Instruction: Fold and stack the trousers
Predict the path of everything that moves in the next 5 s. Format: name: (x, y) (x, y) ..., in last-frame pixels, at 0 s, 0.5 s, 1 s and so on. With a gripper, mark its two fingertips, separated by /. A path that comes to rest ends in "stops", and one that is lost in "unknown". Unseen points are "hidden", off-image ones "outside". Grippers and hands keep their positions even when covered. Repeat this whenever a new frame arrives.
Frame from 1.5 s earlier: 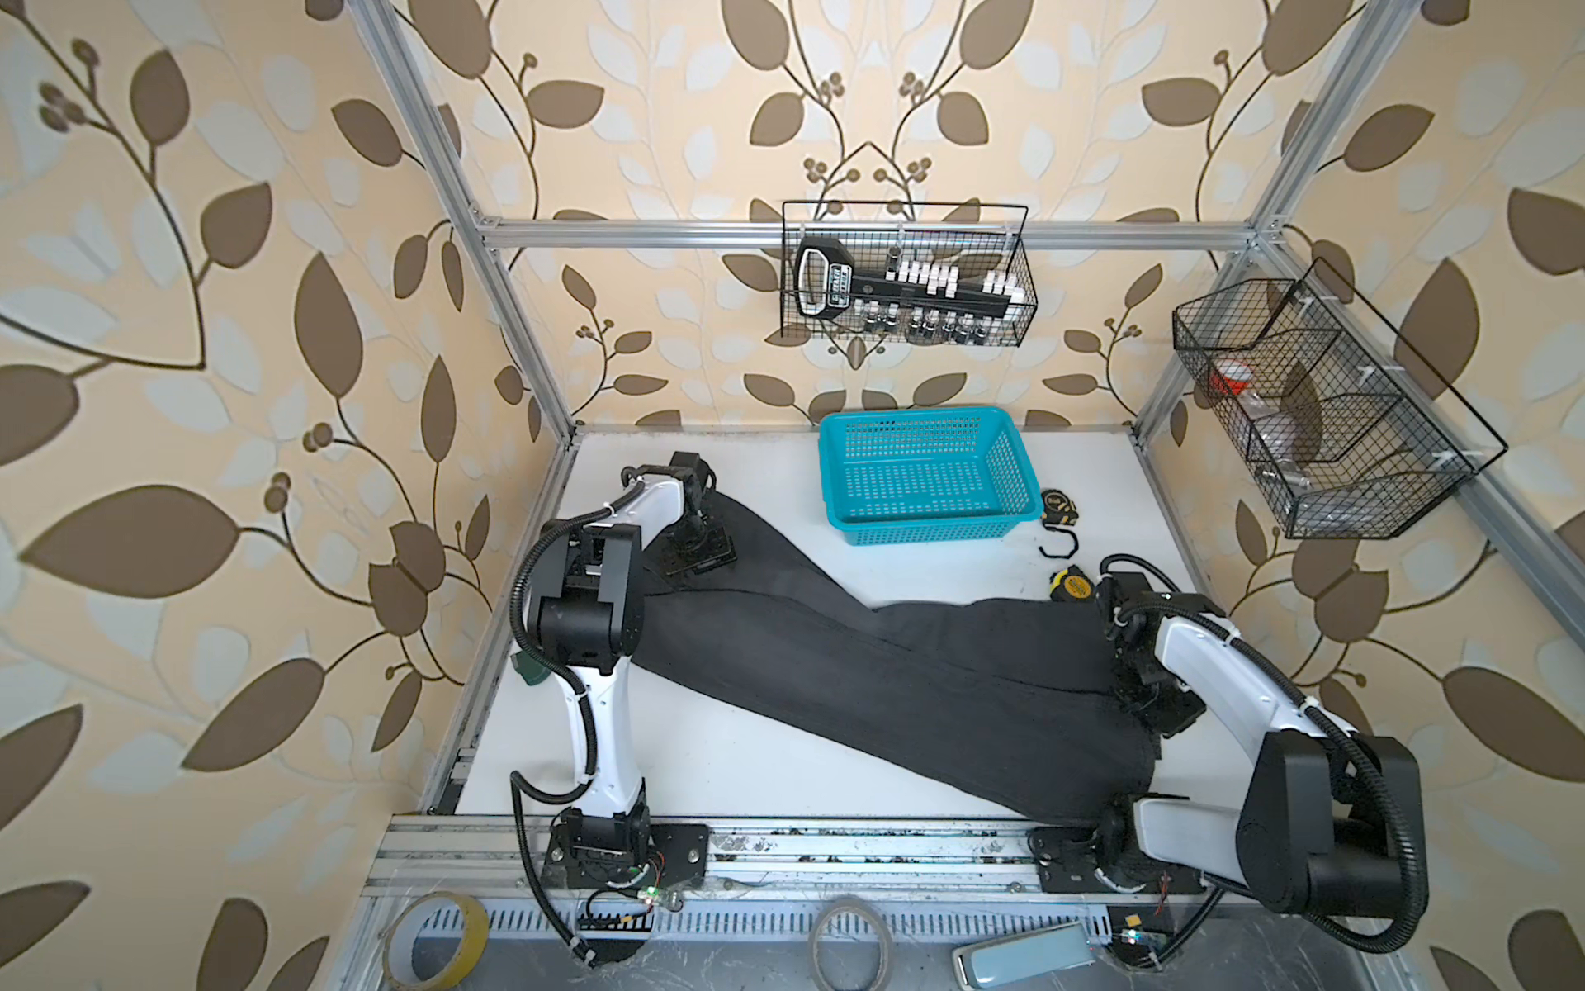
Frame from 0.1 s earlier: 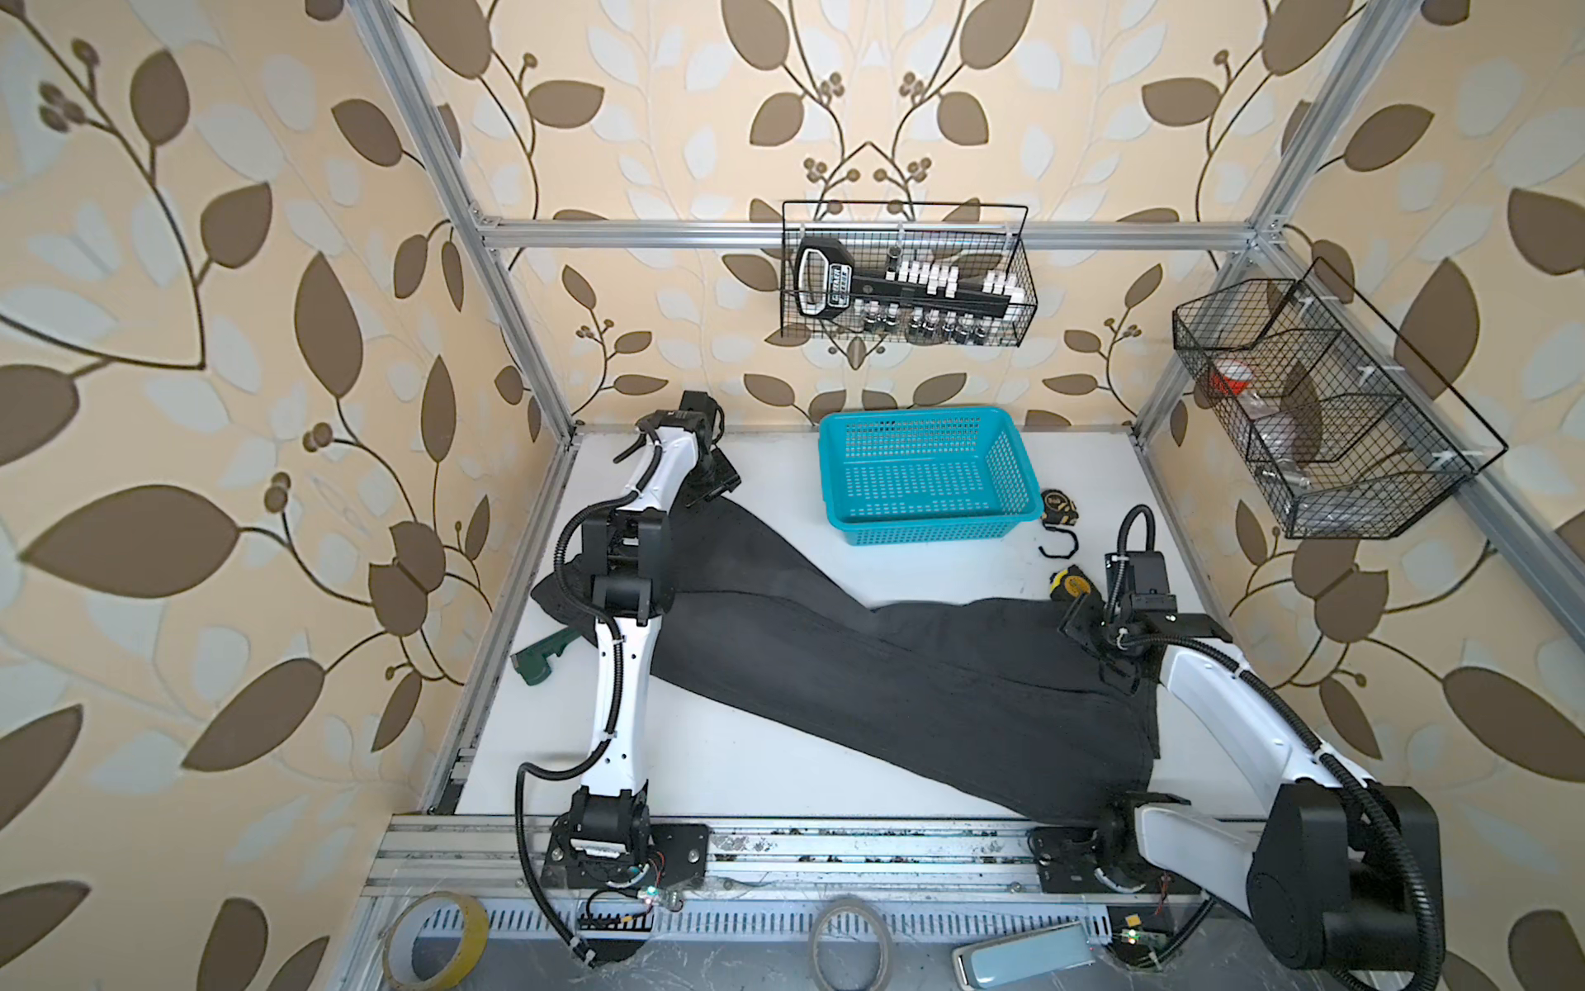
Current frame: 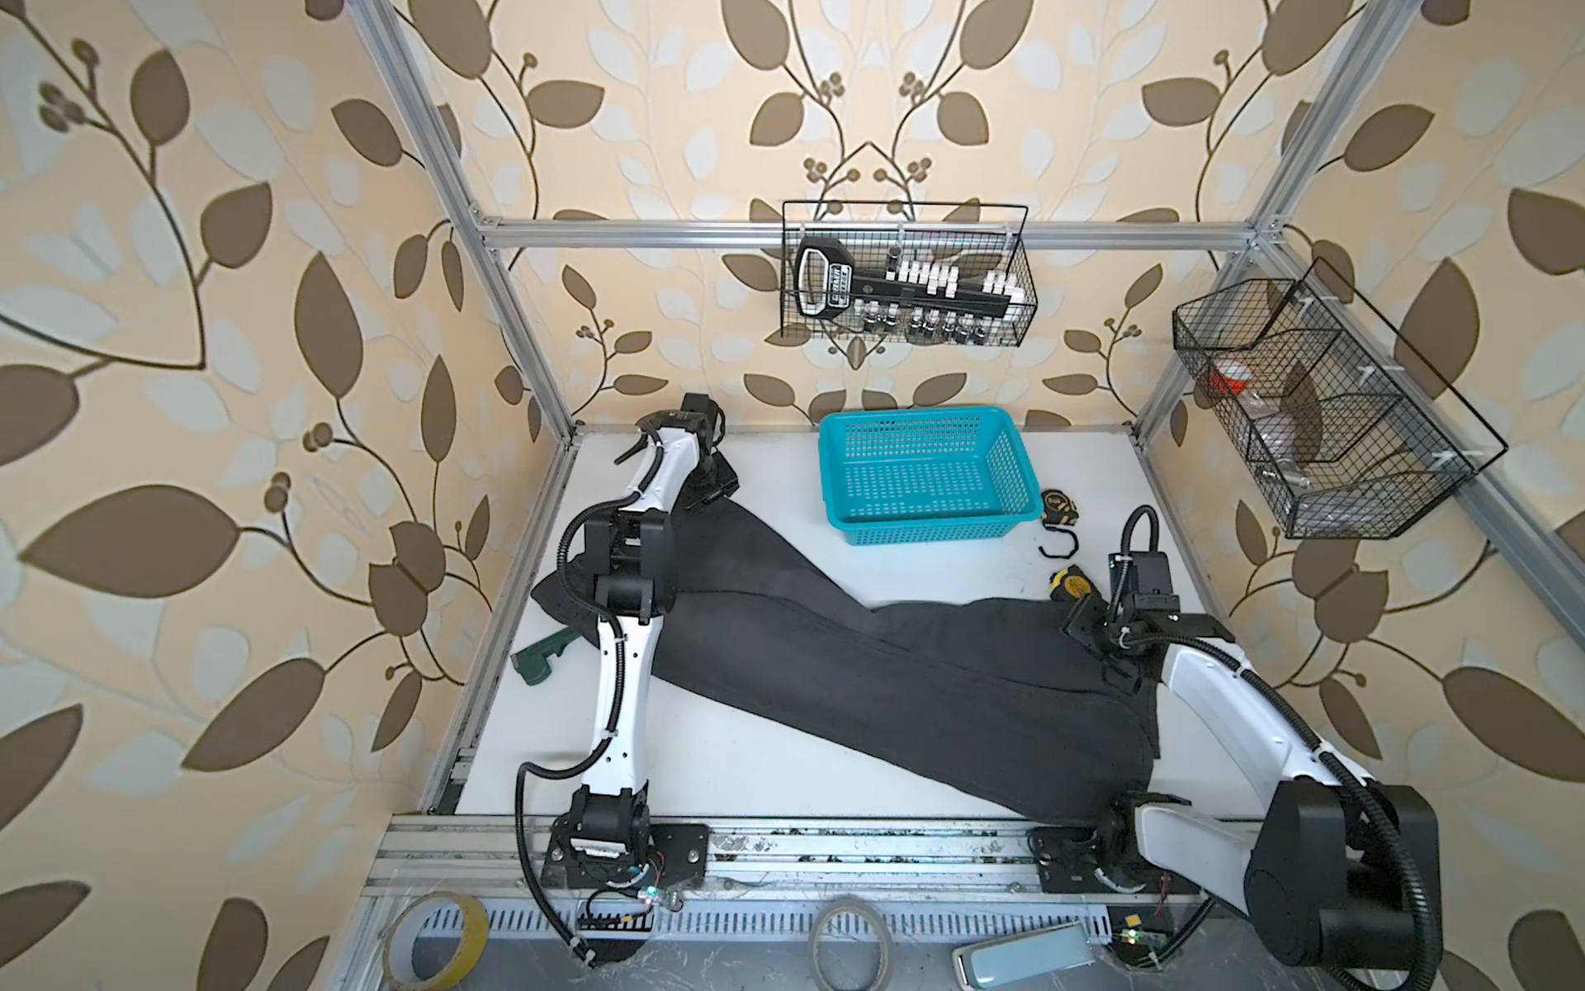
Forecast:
dark grey trousers: (867, 657) (865, 652) (862, 648) (861, 642) (860, 639) (859, 637) (859, 637) (859, 637) (859, 633) stops
robot's left gripper: (704, 509)/(727, 495) (714, 507)/(715, 506) (698, 471)/(699, 470) (671, 470)/(672, 469) (671, 480)/(672, 480) (670, 487)/(670, 486) (670, 491)/(670, 490) (670, 492)/(670, 491) (668, 490)/(669, 489) stops
robot's right gripper: (1070, 623)/(1106, 647) (1081, 628)/(1117, 655) (1080, 606)/(1113, 634) (1082, 609)/(1111, 637) (1093, 633)/(1121, 660) (1038, 586)/(1064, 613) (1033, 587)/(1053, 613) (1045, 599)/(1058, 615) (1053, 595)/(1054, 596) (1074, 566)/(1075, 567) (1085, 566)/(1086, 567)

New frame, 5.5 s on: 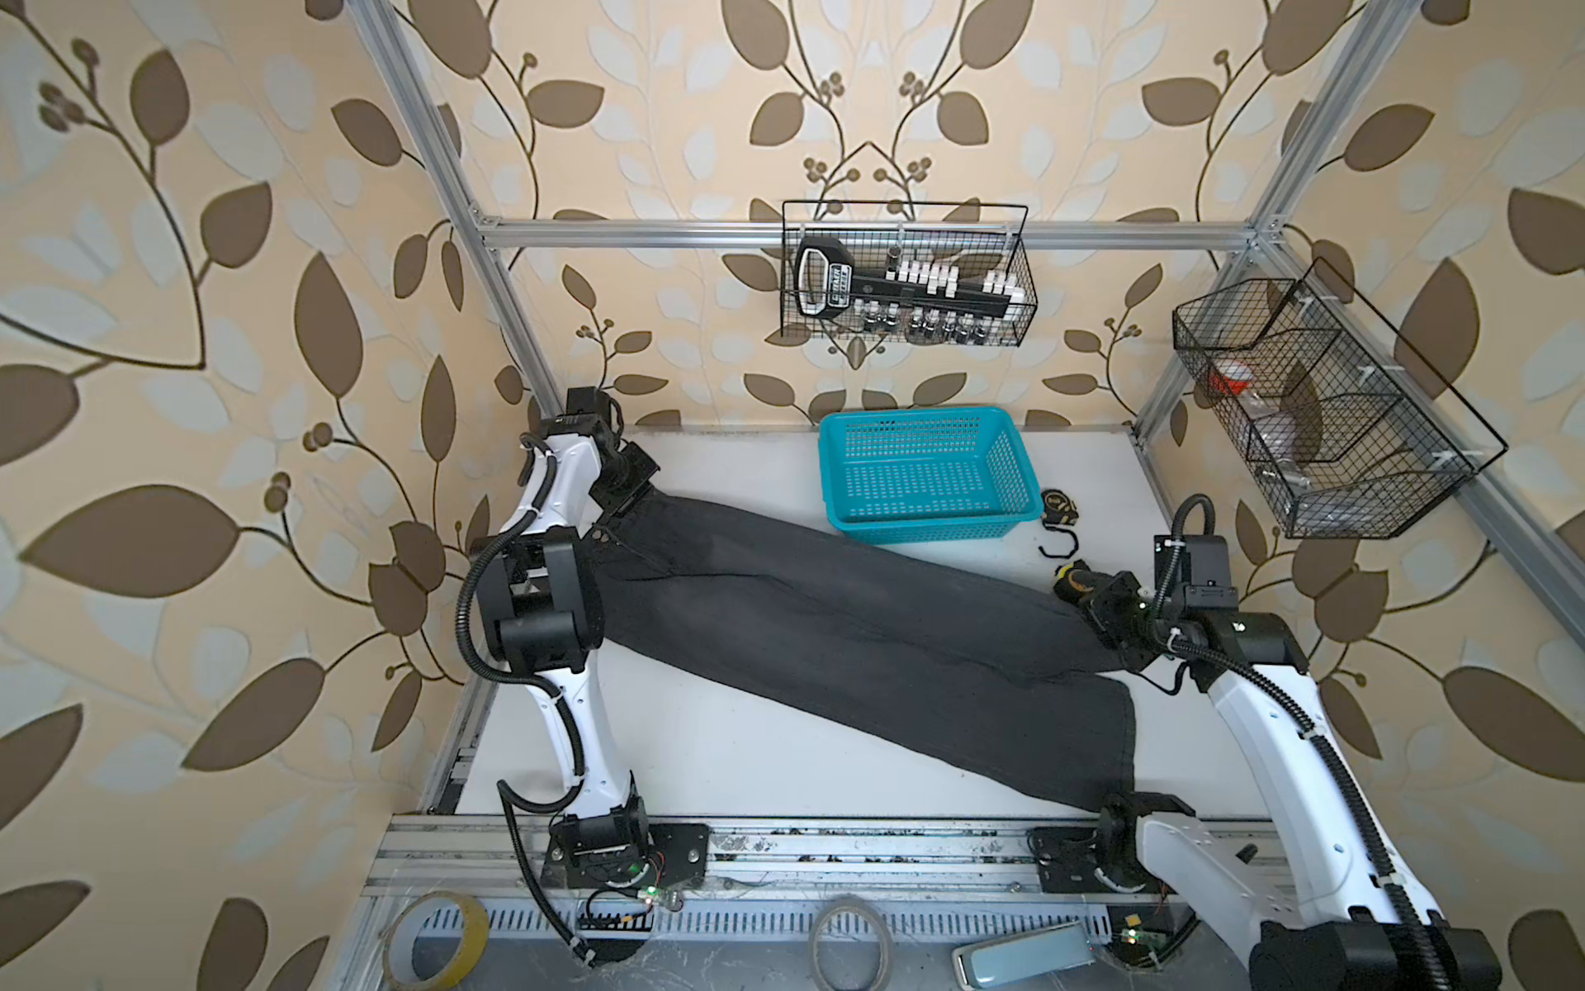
robot's left gripper: (649, 495)/(650, 494) (644, 464)/(644, 463) (643, 499)/(644, 499) (633, 492)/(634, 491) (630, 474)/(631, 473) (619, 550)/(620, 549) (609, 604)/(610, 603) (589, 626)/(599, 618) (583, 613)/(607, 592) (660, 609)/(672, 599) (666, 616)/(675, 609)
robot's right gripper: (1082, 612)/(1083, 613) (1092, 582)/(1093, 583) (1090, 637)/(1091, 639) (1091, 627)/(1091, 628) (1099, 598)/(1100, 599) (1090, 699)/(1091, 700) (1077, 739)/(1080, 743) (1094, 720)/(1110, 744) (1072, 646)/(1093, 671) (1025, 685)/(1046, 706) (1031, 706)/(1055, 723)

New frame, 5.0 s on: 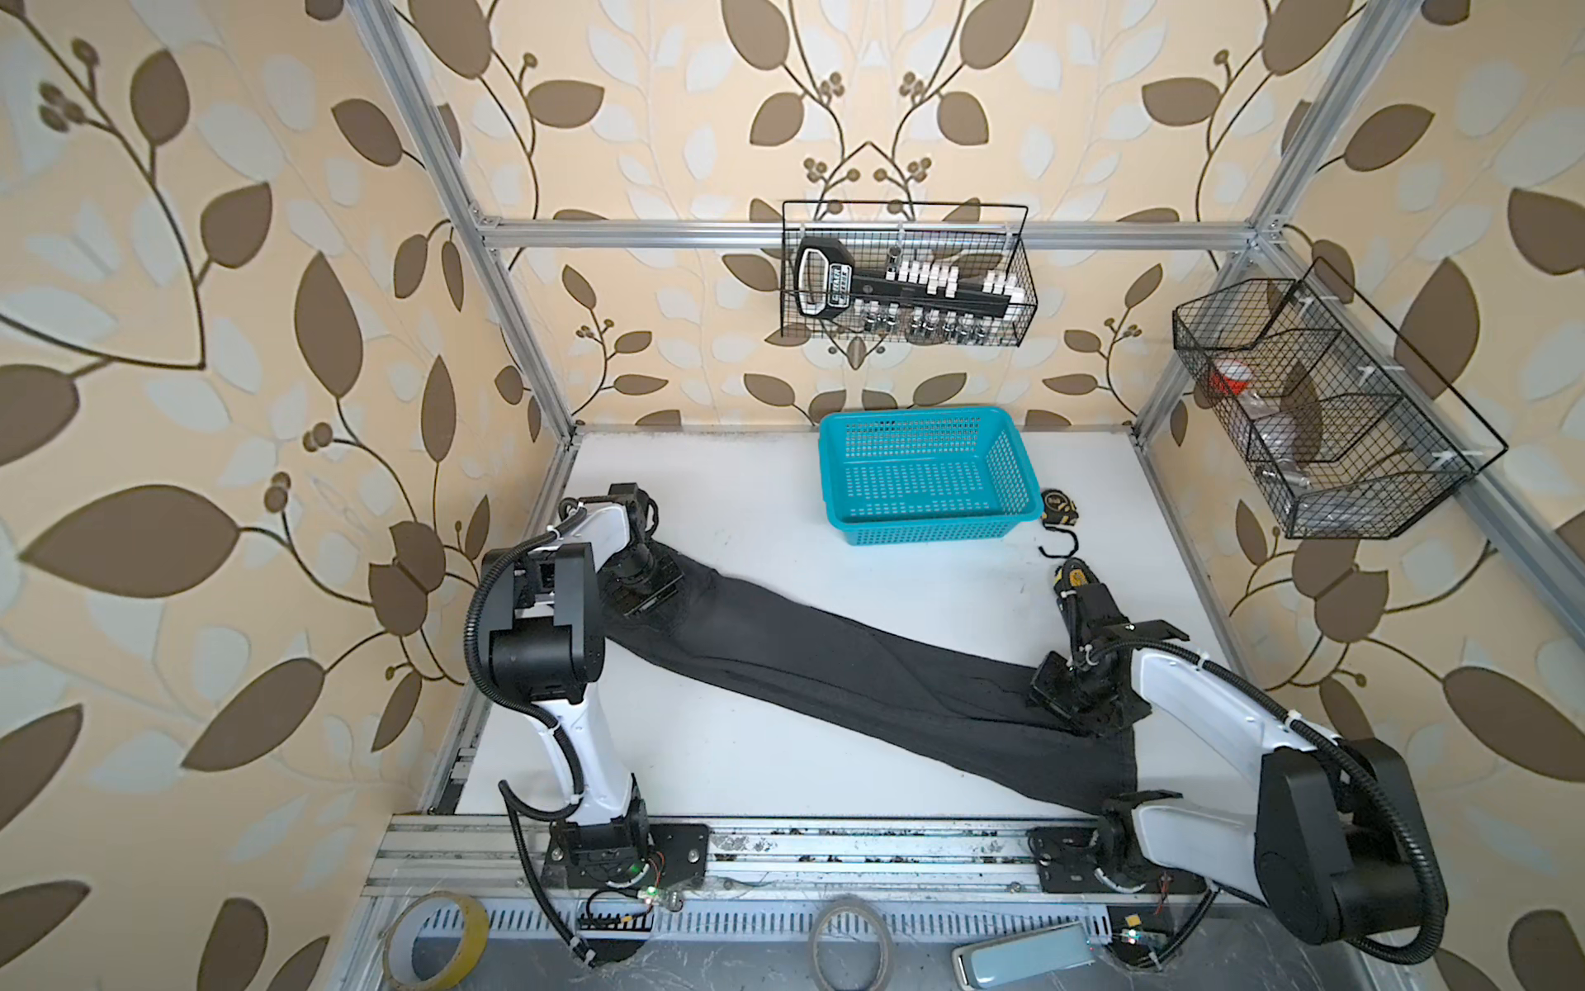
robot's left gripper: (666, 616)/(675, 609) (667, 568)/(680, 560) (696, 567)/(721, 552) (713, 595)/(741, 580) (707, 604)/(735, 590) (702, 606)/(730, 592) (700, 602)/(728, 588) (741, 597)/(771, 584) (739, 604)/(768, 593) (730, 598)/(758, 586) (735, 590)/(764, 578)
robot's right gripper: (1031, 706)/(1055, 723) (1011, 668)/(1035, 681) (963, 607)/(984, 598) (956, 654)/(971, 638) (962, 646)/(963, 645) (975, 620)/(976, 619) (995, 619)/(1019, 607) (1032, 648)/(1067, 649) (1089, 669)/(1105, 675) (1122, 716)/(1151, 750) (1100, 643)/(1135, 673)

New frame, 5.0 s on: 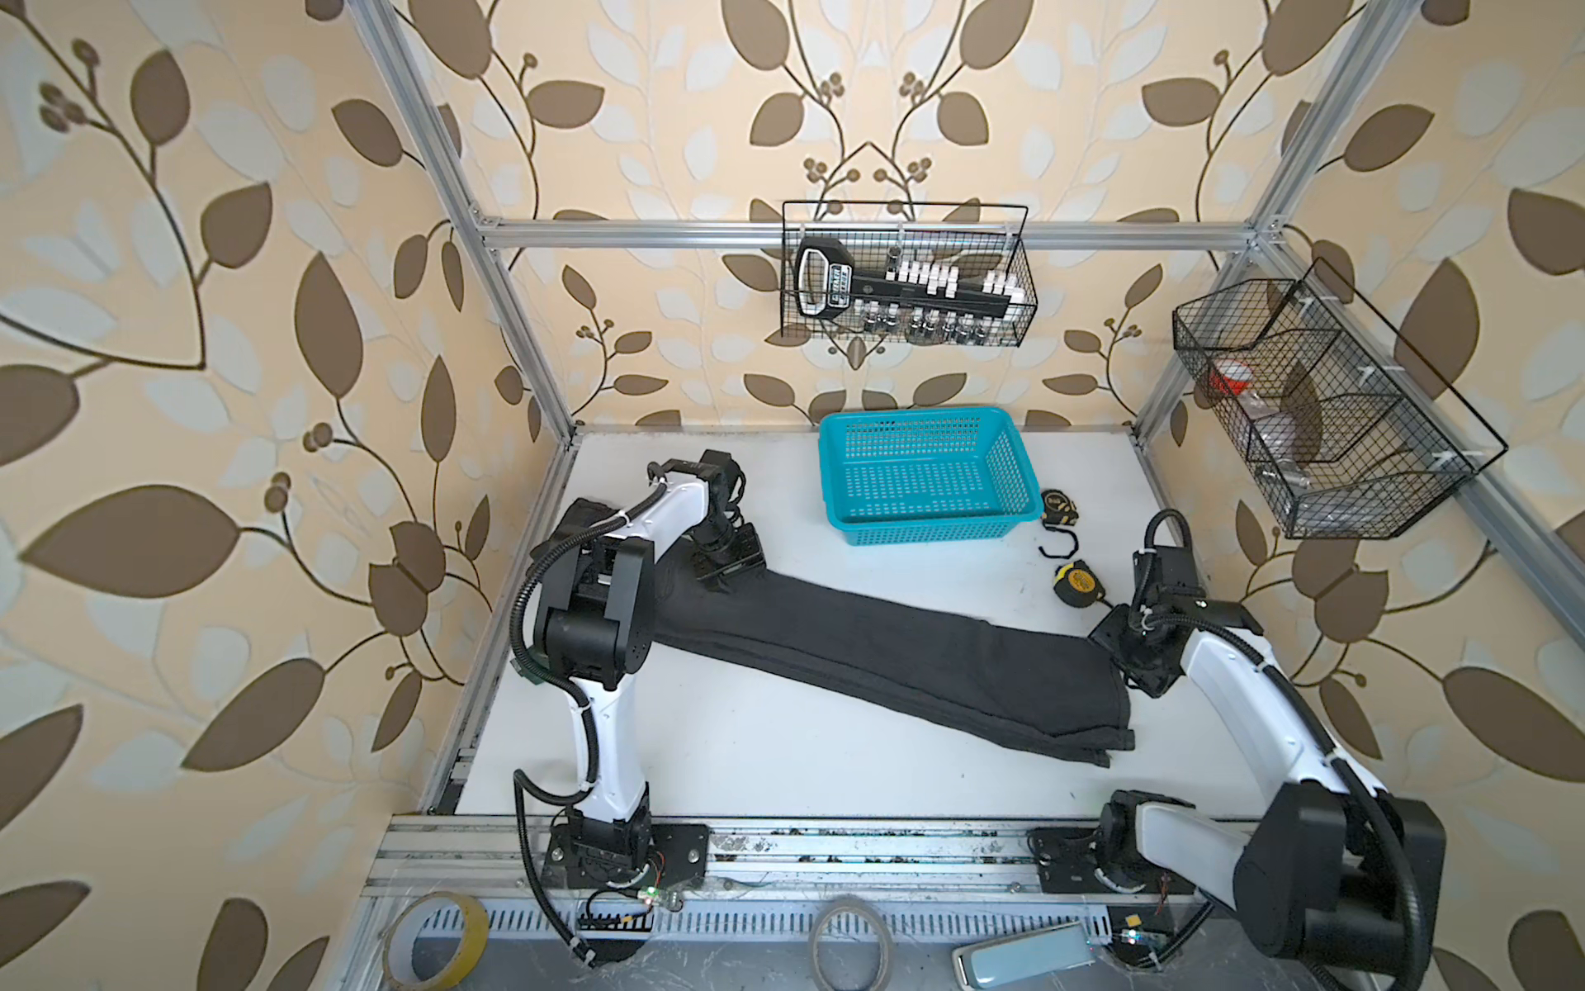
dark grey trousers: (840, 639) (840, 639) (860, 639) (880, 639) (894, 638) (830, 619) (795, 609) (785, 614) stops
robot's left gripper: (735, 590)/(764, 578) (734, 594)/(765, 580) (727, 588)/(760, 574) (712, 575)/(749, 558) (707, 581)/(745, 565) (689, 585)/(726, 569) (683, 596)/(721, 581) (670, 579)/(710, 564) (666, 591)/(707, 576) (685, 594)/(725, 576) (734, 603)/(768, 591)
robot's right gripper: (1100, 643)/(1135, 673) (1088, 670)/(1128, 705) (1083, 668)/(1100, 681) (1128, 664)/(1130, 665) (1146, 623)/(1147, 624) (972, 558)/(973, 560) (842, 527)/(843, 529) (803, 558)/(805, 560) (773, 540)/(788, 555) (812, 501)/(834, 518) (920, 597)/(957, 615)

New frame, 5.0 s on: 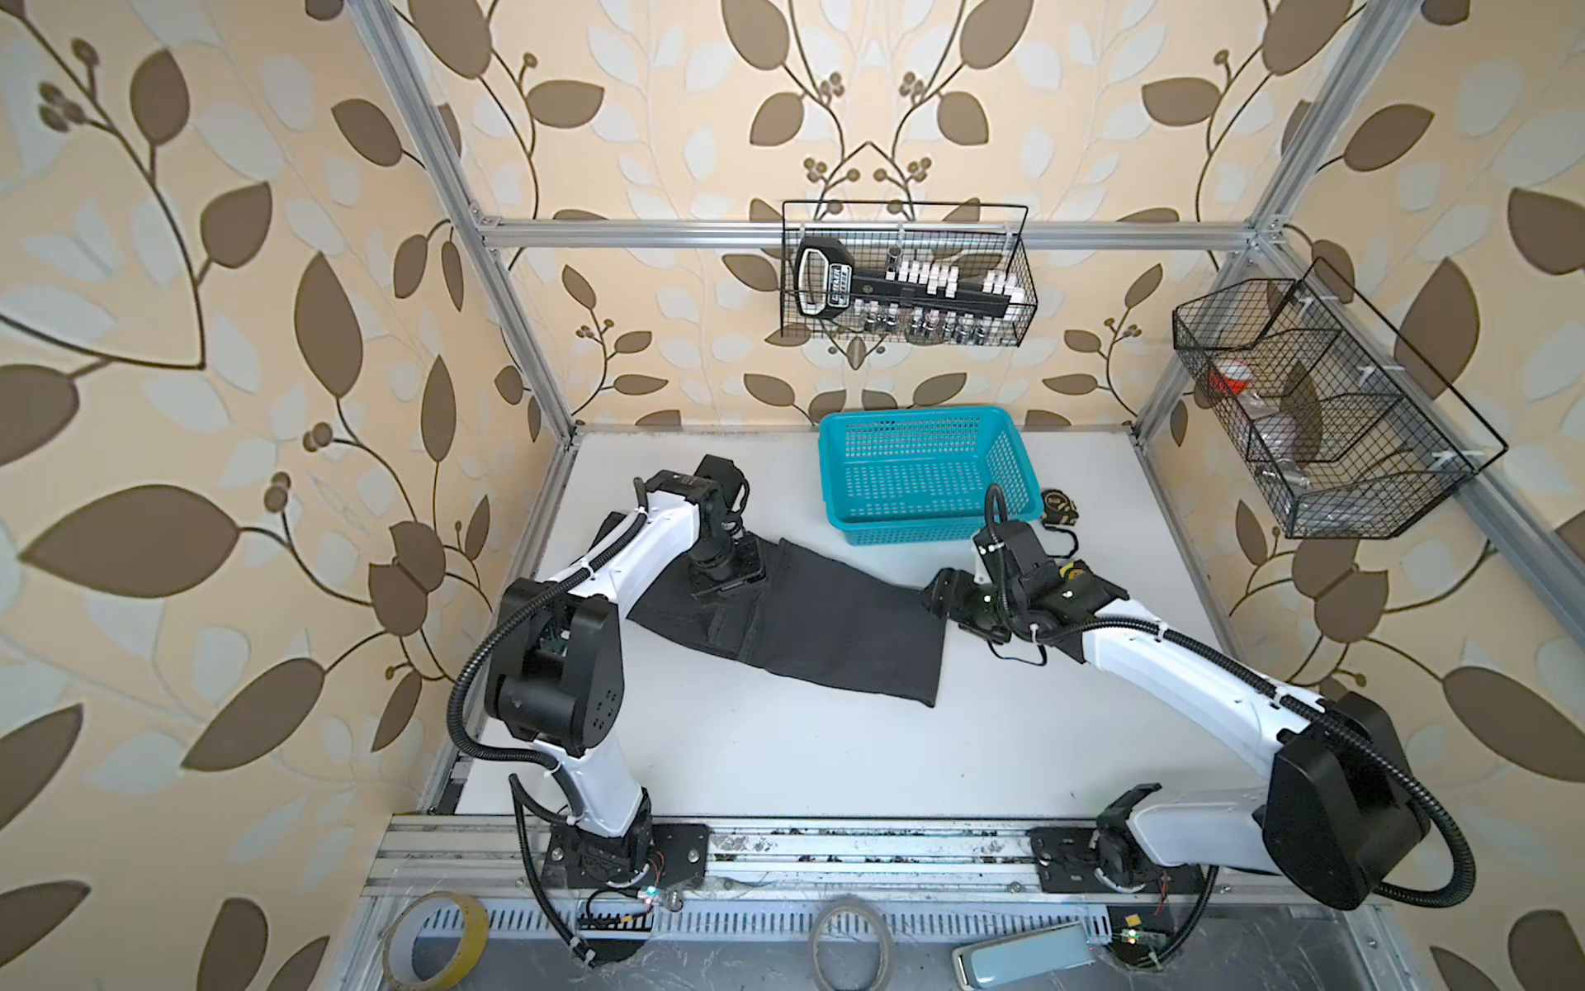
dark grey trousers: (780, 614) (785, 611) (789, 608) (859, 609) (890, 609) (859, 603) (822, 595) (795, 591) (786, 603) (779, 627) (771, 642)
robot's left gripper: (734, 603)/(768, 591) (739, 606)/(771, 597) (714, 603)/(755, 592) (671, 593)/(708, 577) (704, 593)/(730, 580) (708, 601)/(729, 591) (699, 571)/(725, 560) (695, 568)/(720, 559) (692, 606)/(710, 598) (687, 651)/(706, 641) (672, 651)/(690, 641)
robot's right gripper: (920, 597)/(956, 614) (913, 650)/(947, 664) (925, 646)/(927, 647) (1028, 636)/(1030, 637) (1041, 612)/(1043, 613) (936, 565)/(938, 566) (830, 529)/(833, 530) (773, 526)/(776, 527) (751, 532)/(756, 533) (720, 602)/(726, 602) (698, 624)/(707, 624)

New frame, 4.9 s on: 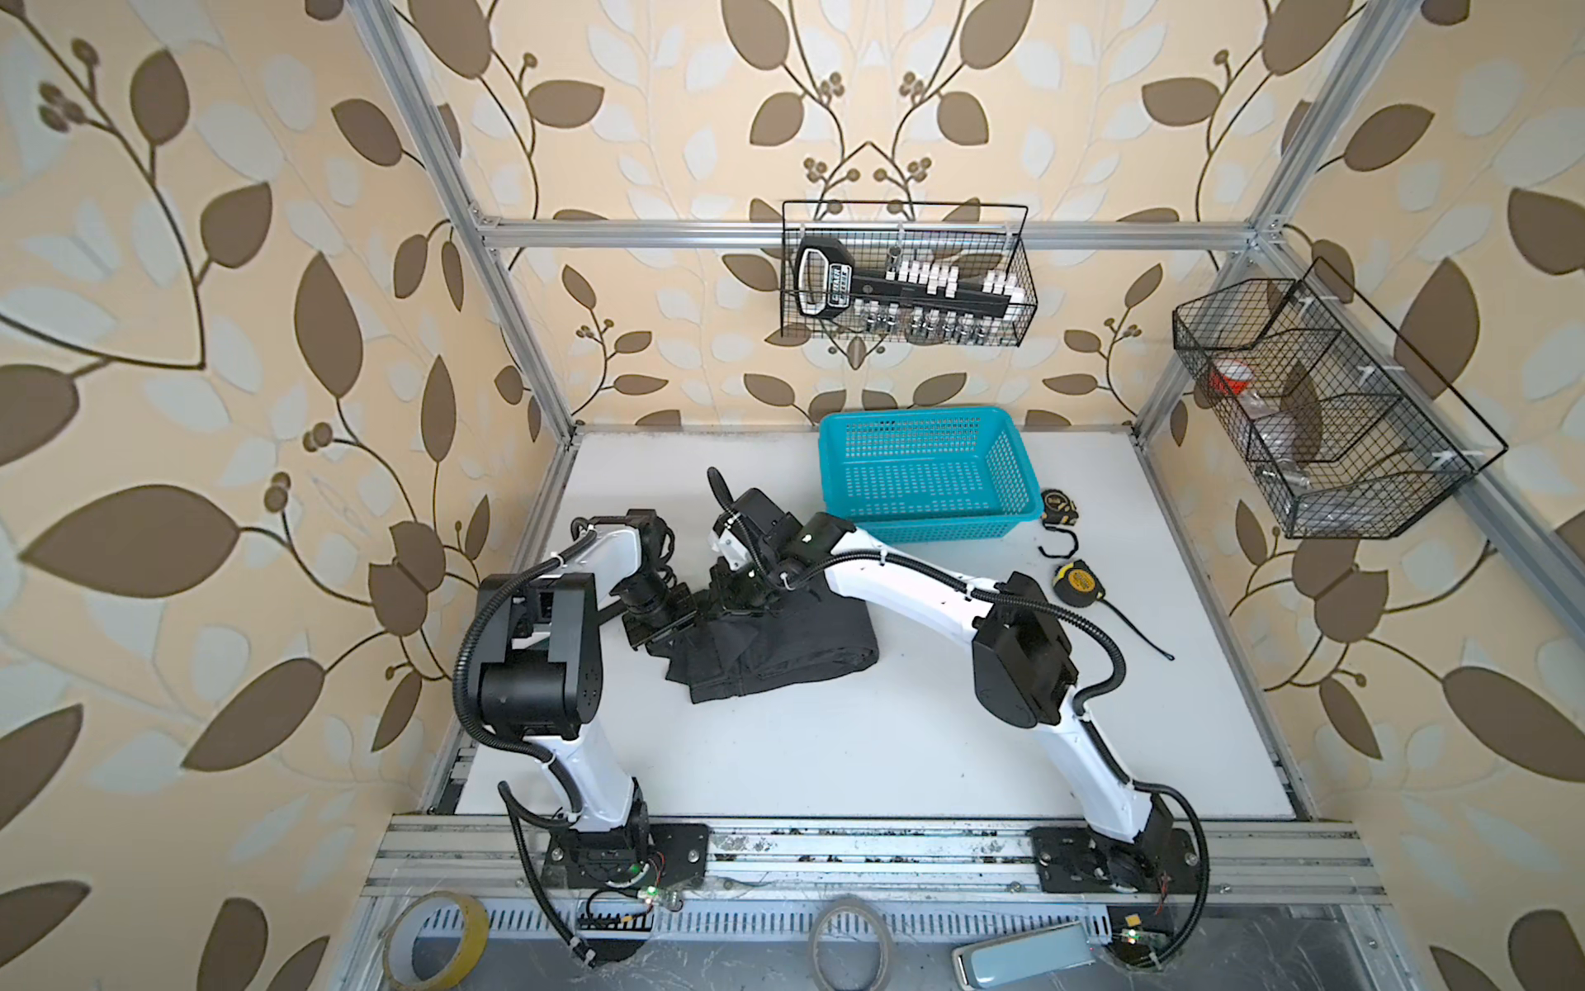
robot's left gripper: (678, 657)/(696, 646) (641, 618)/(664, 602) (656, 631)/(692, 606) (644, 638)/(685, 612) (674, 677)/(697, 659) (684, 662)/(687, 659) (675, 698)/(687, 689) (642, 691)/(679, 666) (649, 661)/(684, 636) (683, 705)/(702, 690) (673, 689)/(695, 675)
robot's right gripper: (703, 617)/(710, 617) (678, 636)/(695, 635) (792, 566)/(811, 565) (798, 578)/(817, 572) (789, 607)/(807, 596) (794, 584)/(813, 576) (785, 590)/(803, 581) (794, 597)/(812, 589) (816, 608)/(838, 599) (795, 627)/(811, 613) (795, 618)/(808, 609)

